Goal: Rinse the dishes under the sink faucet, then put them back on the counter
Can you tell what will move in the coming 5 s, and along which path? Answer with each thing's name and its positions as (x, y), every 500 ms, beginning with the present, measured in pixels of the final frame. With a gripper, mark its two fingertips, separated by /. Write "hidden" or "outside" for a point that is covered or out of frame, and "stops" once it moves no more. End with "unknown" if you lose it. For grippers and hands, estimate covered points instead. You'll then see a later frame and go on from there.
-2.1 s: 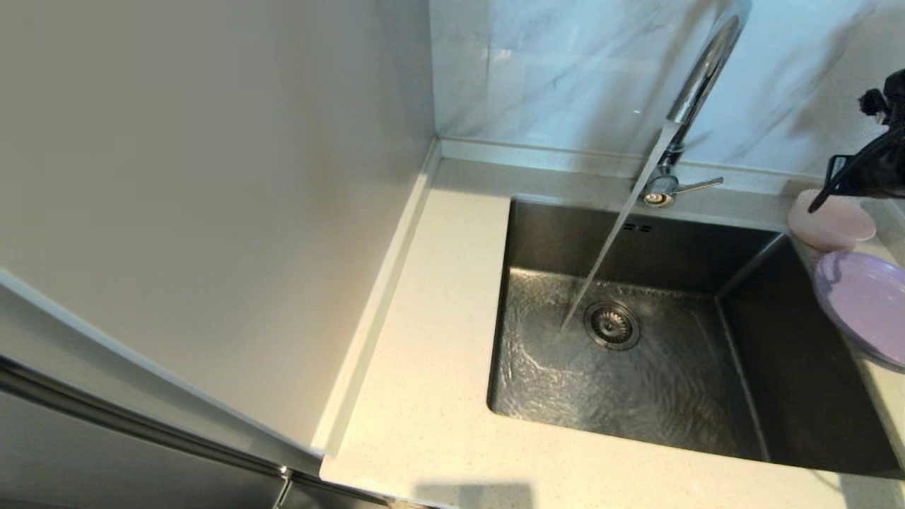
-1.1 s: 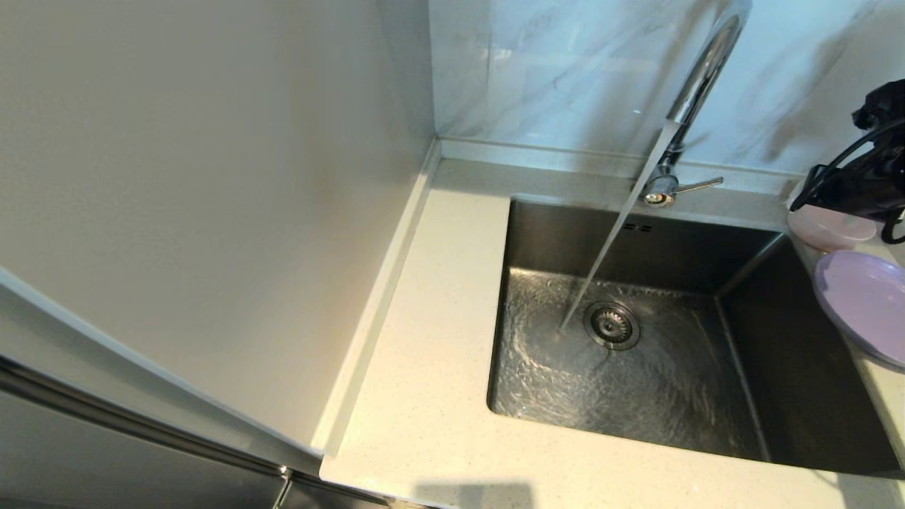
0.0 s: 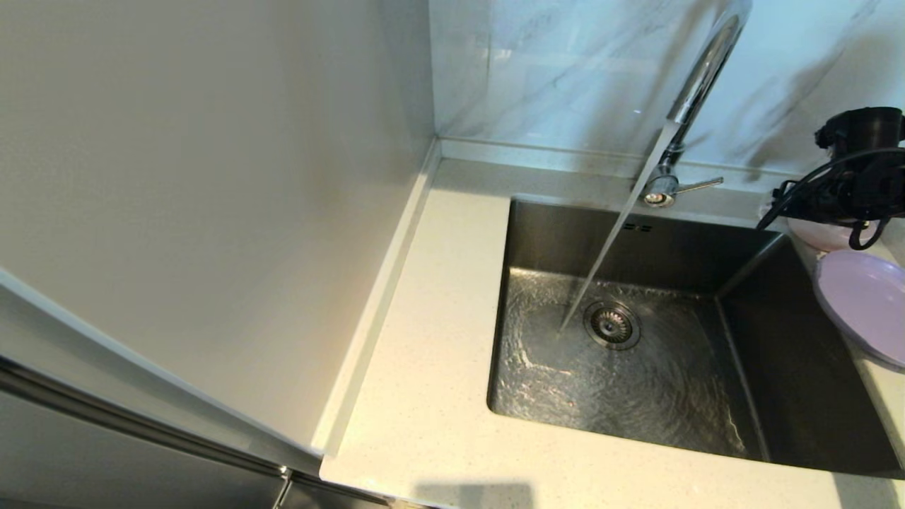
pink bowl: (831, 221) (831, 221) (837, 219) (860, 222) (875, 195) hidden hidden hidden (858, 400) (667, 262) (549, 180)
robot's right gripper: (770, 208)/(837, 220) (779, 214)/(849, 221) (787, 225)/(841, 230) (819, 217)/(820, 217) (829, 184)/(831, 184) (890, 245)/(893, 245) outside outside (888, 428)/(888, 426) (680, 289)/(679, 286) (536, 233)/(537, 231)

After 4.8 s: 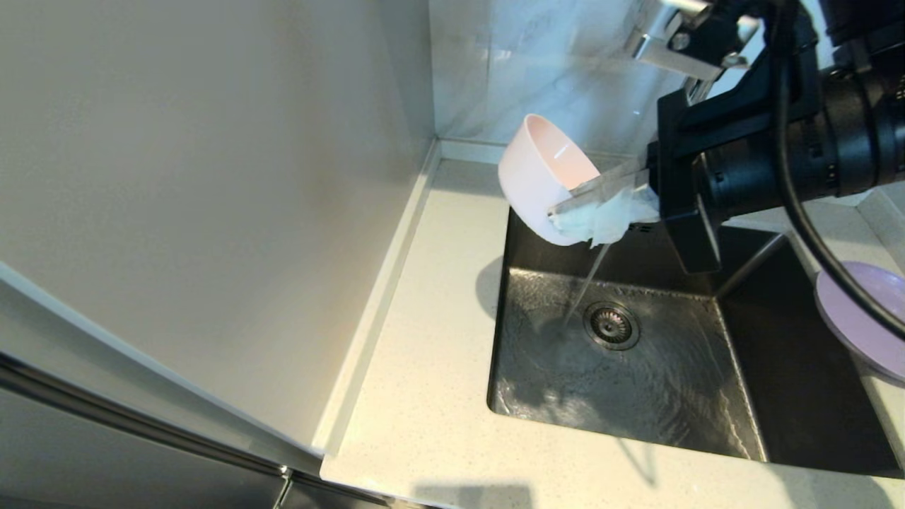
pink bowl: (552, 180) (546, 180) (573, 194) (584, 196) (590, 198) (618, 205) (659, 201) (721, 209) (739, 235) (706, 236) (687, 244)
robot's right gripper: (554, 219)/(555, 217) (519, 206)/(520, 205) (562, 232)/(563, 231) (562, 214)/(564, 213) (570, 223)/(571, 221) (593, 228)/(594, 227) (639, 220)/(640, 219) (699, 223)/(700, 222) (719, 219)/(720, 219) (705, 208)/(706, 210) (684, 197)/(684, 199)

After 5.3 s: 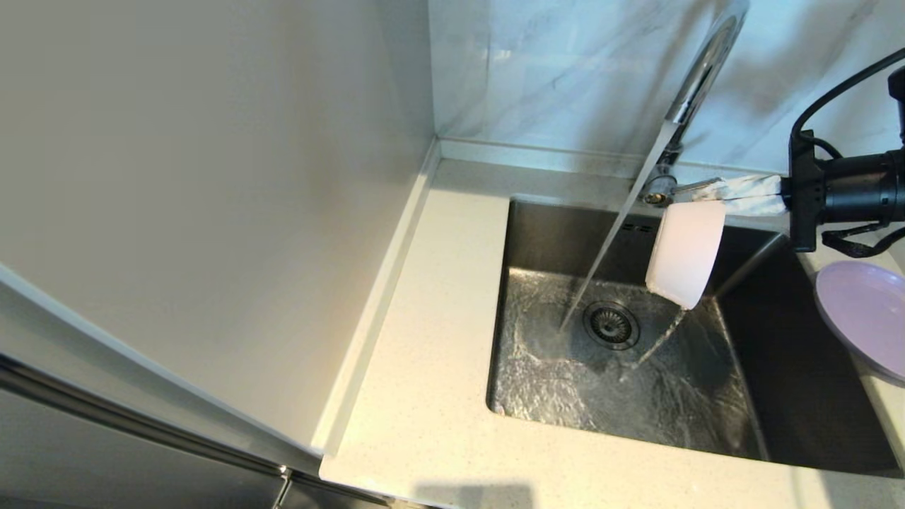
pink bowl: (686, 253) (678, 234) (659, 218) (660, 224) (738, 231) (820, 261) (879, 355) (898, 422) (895, 411) (892, 401) (888, 389)
robot's right gripper: (691, 208)/(691, 210) (684, 189)/(684, 191) (667, 175)/(667, 177) (670, 182)/(670, 183) (744, 192)/(745, 194) (809, 234)/(810, 235) (854, 336)/(856, 337) (883, 420)/(884, 420) (877, 416)/(879, 417) (865, 388)/(867, 388) (858, 382)/(860, 382)

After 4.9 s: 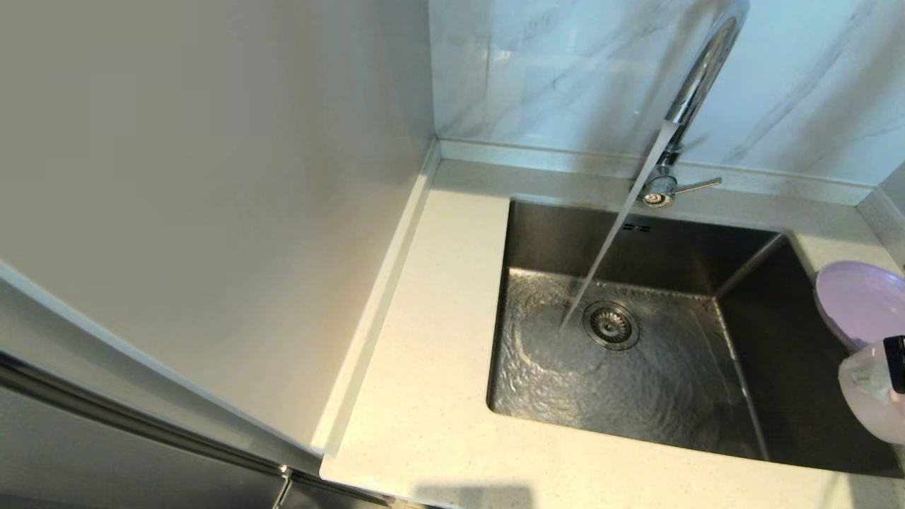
pink bowl: (889, 392) (882, 370) (869, 349) (854, 333) (860, 329) (873, 331) (867, 324) (864, 320) (880, 329) (895, 338) (904, 357)
purple plate: (877, 320) (877, 306) (874, 296) (873, 293) (871, 289) (867, 282) (862, 272) (855, 263) stops
robot's right gripper: (859, 384)/(861, 384) (850, 354)/(852, 354) (838, 341)/(840, 341) (815, 321)/(817, 321) (832, 326)/(834, 327) (842, 328)/(844, 329) (833, 322)/(835, 322) (827, 306)/(829, 306) (853, 315)/(855, 315) (885, 332)/(887, 332) (904, 357)/outside

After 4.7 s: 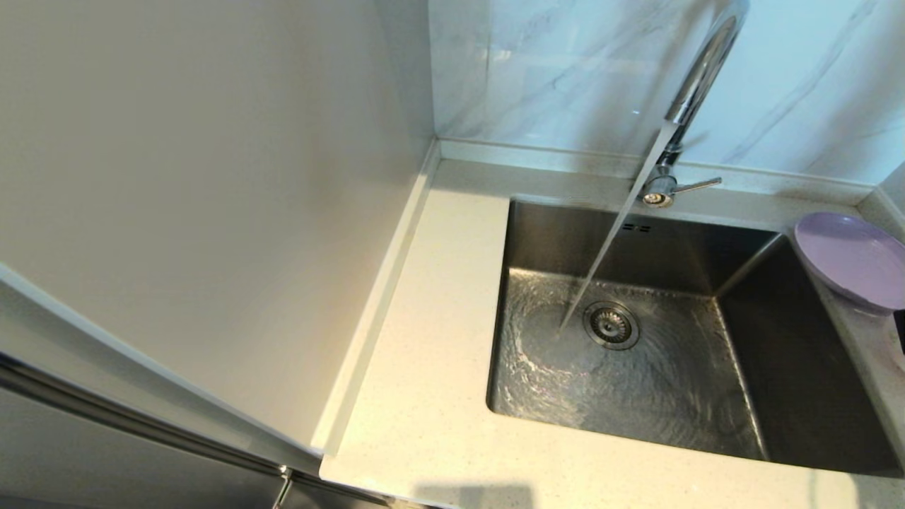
robot's right gripper: (898, 342)/(900, 342) outside outside (900, 369)/(902, 369) (879, 367)/outside (879, 334)/outside (837, 304)/(903, 285) (805, 288)/(869, 262) (796, 287)/(858, 260) (797, 286)/(849, 264) (817, 275)/(821, 274)

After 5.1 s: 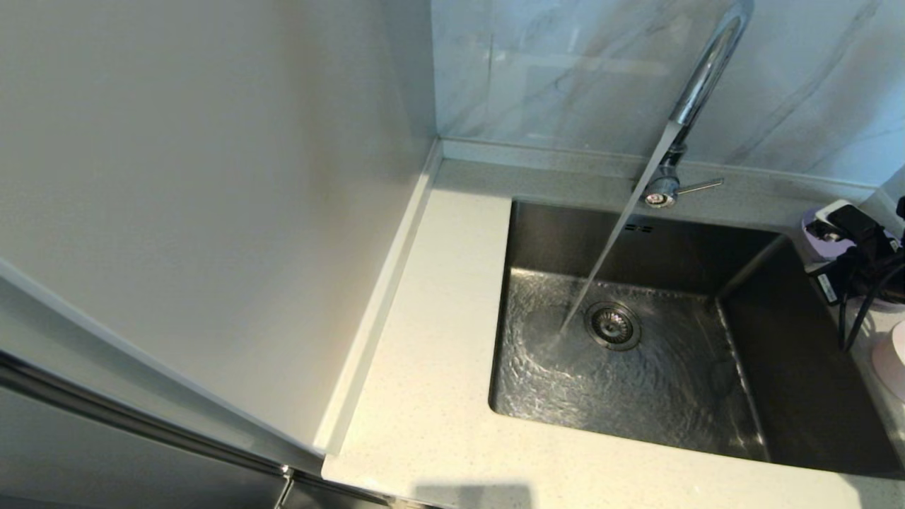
purple plate: (860, 259) (863, 247) (877, 215) (818, 230) (760, 246) (720, 249) (693, 244) (665, 239) (645, 248) (664, 277) (707, 314)
robot's right gripper: (817, 275)/(821, 273) (812, 249)/(816, 247) (830, 230)/(835, 228) (784, 234)/(788, 232) (724, 268)/(728, 264) (689, 278)/(692, 274) (665, 281)/(669, 277) (635, 267)/(639, 263) (606, 261)/(611, 257) (611, 270)/(615, 267) (668, 305)/(672, 303)

